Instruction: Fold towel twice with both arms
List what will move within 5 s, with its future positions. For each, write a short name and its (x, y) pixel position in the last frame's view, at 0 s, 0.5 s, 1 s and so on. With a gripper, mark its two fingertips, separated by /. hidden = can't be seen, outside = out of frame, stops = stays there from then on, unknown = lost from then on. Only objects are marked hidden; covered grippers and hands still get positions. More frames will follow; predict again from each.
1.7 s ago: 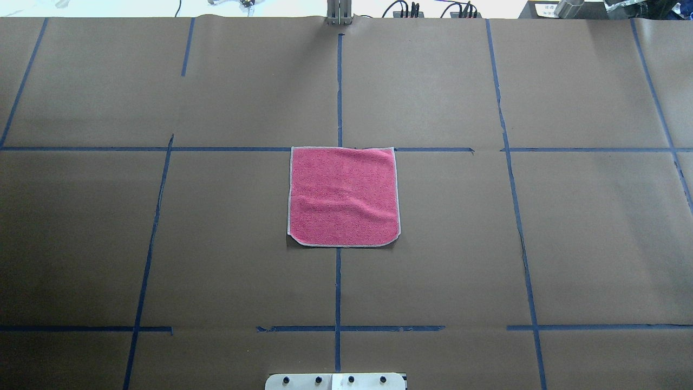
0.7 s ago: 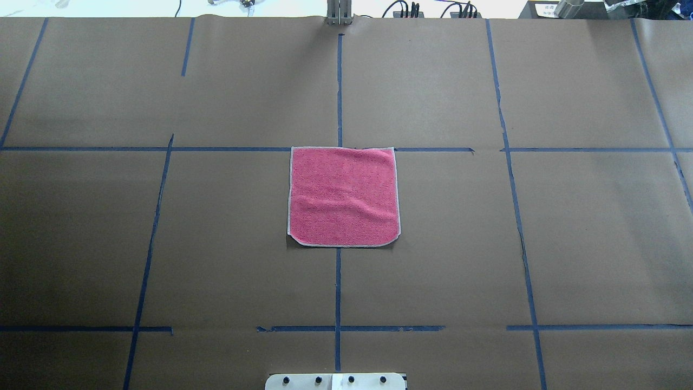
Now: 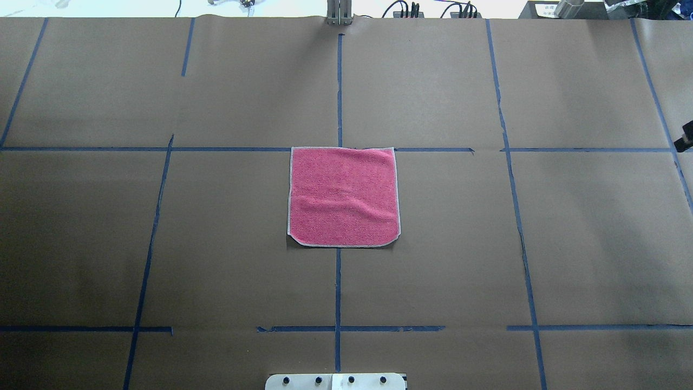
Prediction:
robot's left gripper: outside/(1, 149) (106, 166)/(150, 160) (214, 212)/(257, 198) (268, 247)/(306, 222) (285, 245)/(318, 217) (275, 240)/(307, 213) (266, 244)/(298, 218) (269, 248)/(302, 224) (273, 248)/(306, 225) (278, 246)/(303, 228) (285, 243)/(300, 233)
robot's right gripper: (673, 148)/outside (573, 147)/(620, 153) (463, 177)/(508, 189) (409, 218)/(452, 233) (388, 224)/(430, 239) (387, 211)/(426, 228) stops

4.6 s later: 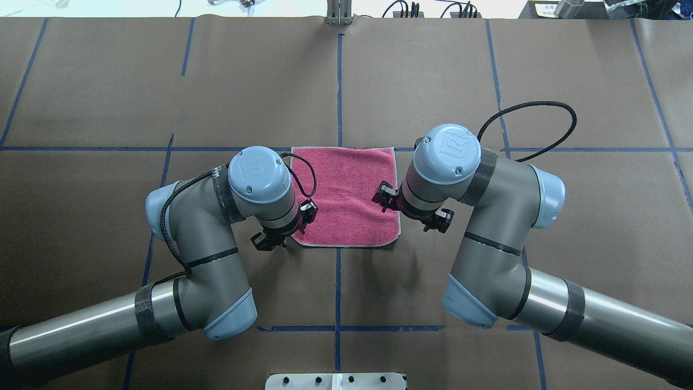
robot's left gripper: (281, 244)/(301, 230) (286, 242)/(299, 233) (294, 238)/(295, 238) (296, 237)/(296, 237) (295, 236)/(295, 236) (295, 236)/(295, 236) (295, 236)/(295, 235) (295, 236)/(295, 235) (295, 236)/(295, 235) (297, 235)/(298, 235) (296, 243)/(296, 243)
robot's right gripper: (386, 210)/(424, 227) (386, 210)/(424, 227) (385, 210)/(423, 227) (384, 221)/(422, 238) (380, 229)/(417, 247) (375, 228)/(411, 246) (383, 232)/(399, 241) (389, 235)/(394, 238) (394, 234)/(394, 234) (388, 230)/(388, 230) (381, 231)/(381, 232)

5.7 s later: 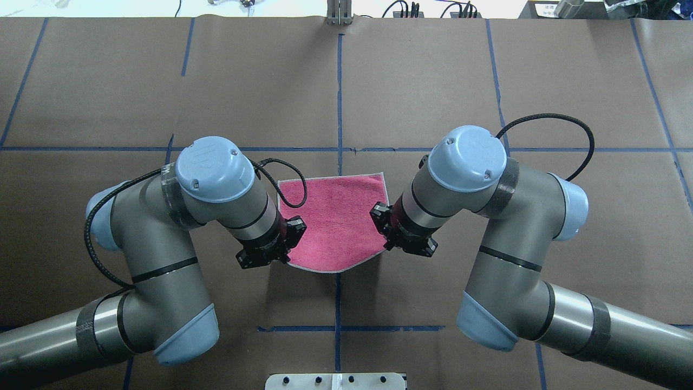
pink and grey towel: (332, 222) (334, 226) (335, 220) (336, 214) (336, 214) (336, 213) (336, 211) stops
robot's left gripper: (285, 258)/(285, 258) (286, 263)/(286, 263) (283, 247)/(284, 247) (281, 238)/(282, 238) (286, 232)/(286, 232) (282, 224)/(283, 224) (289, 217)/(289, 216) (283, 206)/(284, 206) (281, 201)/(281, 201) (282, 199)/(282, 199) (272, 192)/(289, 174)
robot's right gripper: (388, 245)/(388, 245) (392, 249)/(393, 249) (393, 243)/(393, 243) (390, 233)/(390, 233) (382, 218)/(382, 218) (388, 210)/(388, 210) (392, 210)/(392, 210) (387, 205)/(387, 205) (386, 196)/(386, 196) (385, 192)/(385, 192) (381, 173)/(399, 187)

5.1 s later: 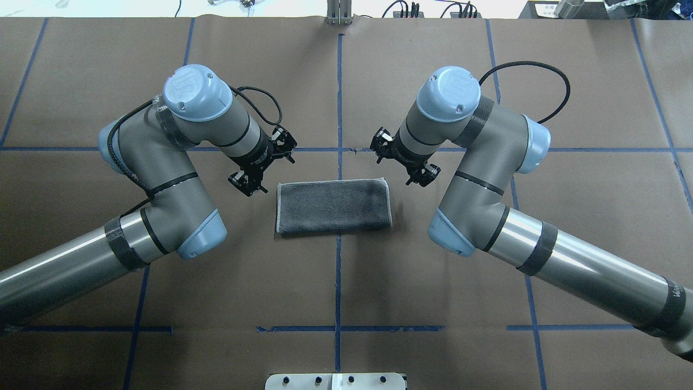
robot's left gripper: (266, 188)/(290, 163) (249, 173)/(283, 148) (248, 182)/(284, 163) (262, 209)/(299, 193) (264, 219)/(300, 203) (266, 228)/(302, 213) (268, 230)/(302, 217) (274, 229)/(297, 220) (276, 228)/(295, 221) (282, 227)/(293, 222) (289, 224)/(289, 224)
robot's right gripper: (381, 162)/(406, 180) (408, 130)/(442, 152) (460, 128)/(498, 143) (550, 123)/(591, 125) (634, 116)/(675, 111) (673, 118)/outside stops

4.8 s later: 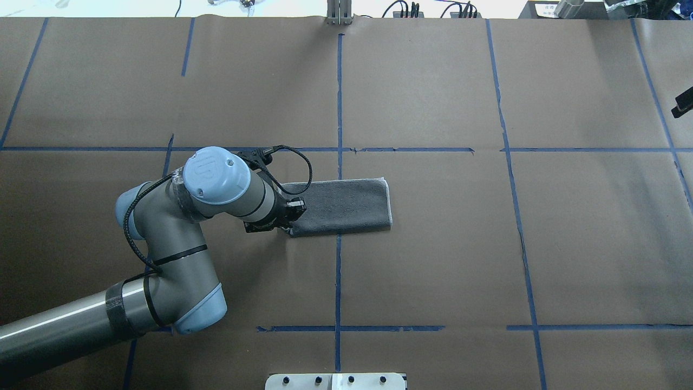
pink and grey towel: (336, 207) (336, 207) (343, 207) (352, 206) (358, 204) stops
robot's left gripper: (288, 224)/(289, 224) (290, 223)/(290, 223) (303, 212)/(304, 212) (335, 209)/(335, 209) (370, 203)/(371, 203) (379, 210)/(380, 210) (386, 211)/(387, 212) (384, 202)/(402, 214) (382, 192)/(419, 217) (360, 171)/(399, 195) (244, 122)/(288, 139)
robot's right gripper: (675, 114)/outside (676, 114)/outside (678, 114)/outside (682, 115)/outside (682, 117)/outside (684, 117)/outside (685, 118)/outside (685, 118)/outside (685, 114)/outside (683, 107)/outside (676, 97)/outside

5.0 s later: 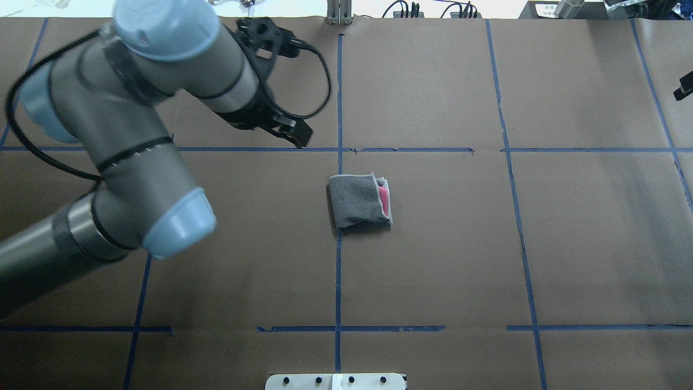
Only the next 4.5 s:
robot's left gripper: (254, 125)/(297, 142) (108, 90)/(149, 101) outside/(4, 85) outside outside outside outside outside outside outside
robot's right gripper: (676, 97)/outside (674, 96)/outside (674, 95)/outside outside outside outside stops

